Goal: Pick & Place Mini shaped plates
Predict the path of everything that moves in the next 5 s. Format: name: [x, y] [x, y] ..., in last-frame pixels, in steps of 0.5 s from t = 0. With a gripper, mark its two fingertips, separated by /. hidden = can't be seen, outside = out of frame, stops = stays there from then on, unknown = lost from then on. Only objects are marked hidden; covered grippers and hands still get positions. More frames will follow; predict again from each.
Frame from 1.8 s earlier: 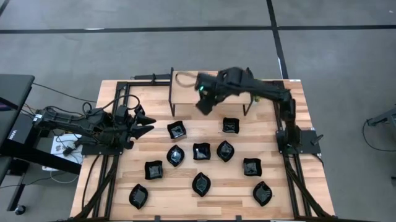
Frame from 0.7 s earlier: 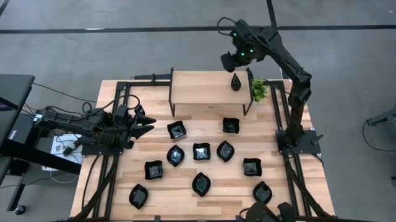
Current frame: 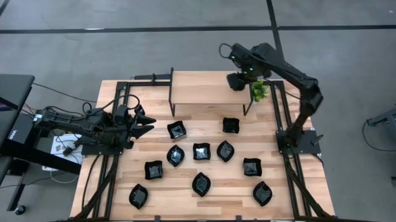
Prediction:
robot's right gripper: [244, 83]/[244, 83] [240, 85]/[240, 85] [241, 81]/[241, 81] [240, 81]/[240, 81] [241, 81]/[241, 81] [240, 80]/[240, 80] [240, 80]/[240, 80] [240, 80]/[240, 80] [240, 81]/[242, 80] [239, 82]/[241, 82] [231, 82]/[233, 81]

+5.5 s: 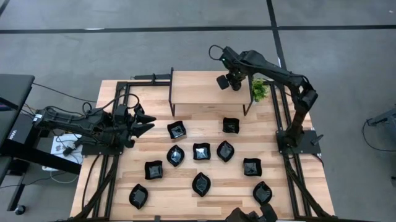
robot's right gripper: [230, 81]/[232, 80] [231, 76]/[233, 75] [247, 118]/[249, 117] [254, 156]/[257, 155] [242, 161]/[245, 160] [236, 149]/[238, 148] [234, 152]/[237, 150] [232, 157]/[236, 155] [234, 152]/[237, 150] [232, 150]/[236, 148] [231, 150]/[233, 150]

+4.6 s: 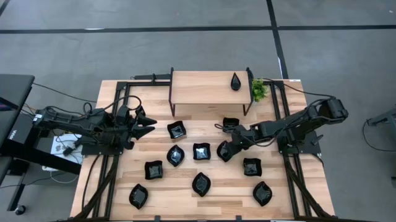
black leaf-shaped mini plate: [225, 151] [227, 151] [227, 151] [226, 150] [222, 136] [218, 112] [216, 101] [214, 91] [212, 84] stops
robot's right gripper: [231, 150]/[234, 149] [231, 150]/[232, 150] [231, 150]/[232, 150] [232, 149]/[232, 149] [227, 142]/[227, 142] [224, 92]/[224, 92] [216, 78]/[216, 78] stops

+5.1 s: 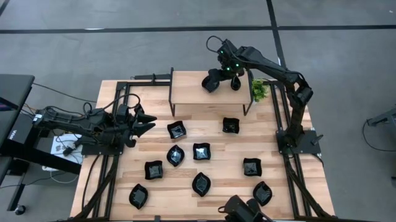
robot's right gripper: [216, 80]/[218, 80] [218, 83]/[220, 82] [240, 119]/[241, 117] [264, 164]/[266, 163] [274, 191]/[277, 190] [274, 197]/[276, 196] [270, 199]/[274, 198] [273, 202]/[278, 200] [268, 207]/[273, 205] [263, 204]/[268, 203] [265, 199]/[269, 198]

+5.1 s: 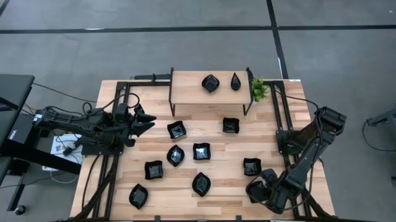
black leaf-shaped mini plate: [257, 192] [257, 192] [257, 192] [257, 192] [257, 192] [257, 191] [256, 193] [254, 199] [246, 193] [236, 145] [223, 92]
robot's right gripper: [265, 198]/[270, 196] [266, 192]/[271, 191] [265, 192]/[270, 190] [265, 192]/[269, 191] [264, 193]/[268, 191] [264, 196]/[268, 194] [265, 196]/[267, 195] [265, 197]/[266, 197] [256, 197]/[257, 197] [242, 146]/[242, 146] [235, 88]/[235, 88]

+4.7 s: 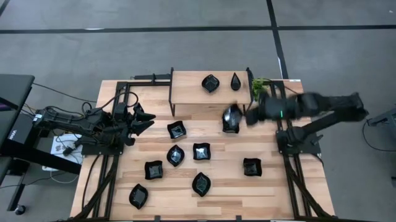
black leaf-shaped mini plate: [233, 116] [216, 76] [209, 76] [210, 79] [211, 80] [211, 80] [211, 81] [211, 82] [211, 84] stops
robot's right gripper: [240, 116]/[240, 116] [224, 74]/[224, 74] [214, 72]/[214, 72] [216, 76]/[216, 76] [218, 77]/[218, 77] [218, 77]/[218, 77] [218, 79]/[218, 79] [218, 79]/[218, 79] [218, 80]/[218, 80] [218, 80]/[219, 80] [224, 83]/[225, 81]

